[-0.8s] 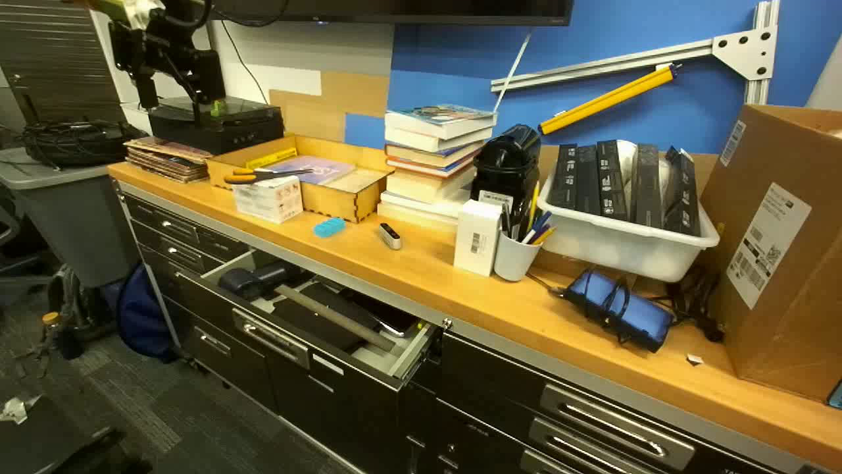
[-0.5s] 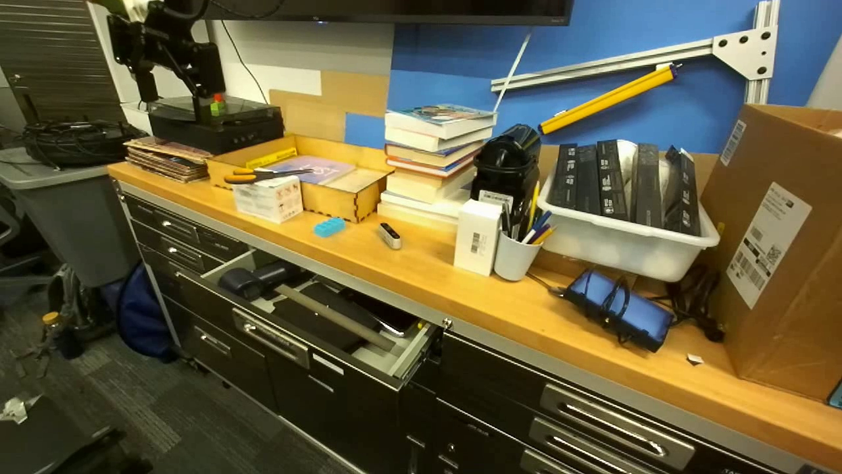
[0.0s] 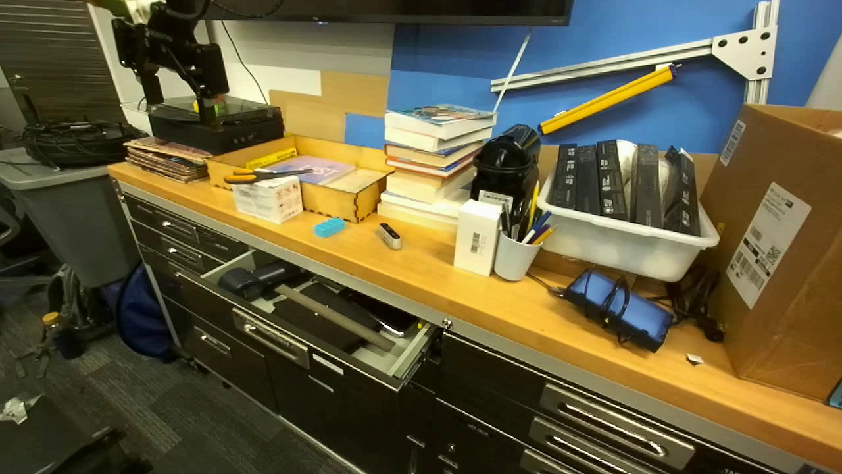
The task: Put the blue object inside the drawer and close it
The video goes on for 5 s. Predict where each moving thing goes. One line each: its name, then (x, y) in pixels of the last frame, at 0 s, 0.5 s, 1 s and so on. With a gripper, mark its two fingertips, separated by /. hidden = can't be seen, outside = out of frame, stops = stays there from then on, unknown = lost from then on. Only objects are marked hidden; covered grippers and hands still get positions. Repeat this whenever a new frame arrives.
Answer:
blue toy brick: (329, 228) (329, 228) (329, 228) (329, 228) (329, 227) (329, 224) (311, 255) (302, 290) (308, 312) stops
gripper: (211, 122)/(161, 105) (282, 139)/(245, 133) (335, 194)/(305, 188) (344, 225)/(318, 218) (333, 233)/(320, 227) (331, 229)/(321, 225) (300, 256)/(291, 250) (302, 296)/(295, 288) (305, 309)/(292, 292) (285, 331)/(271, 308) (274, 359)/(261, 333)

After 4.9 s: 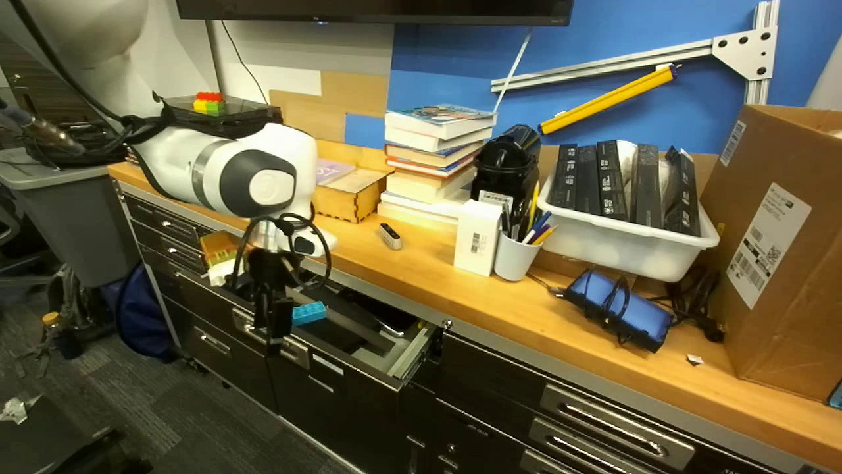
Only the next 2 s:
black drawer with metal handle: (311, 321) (321, 318) (336, 314) (344, 310) (345, 309)
gripper: (273, 354)/(260, 329) (283, 361)/(271, 336) (316, 334)/(304, 310) (336, 320)/(323, 299) (330, 275)/(316, 255)

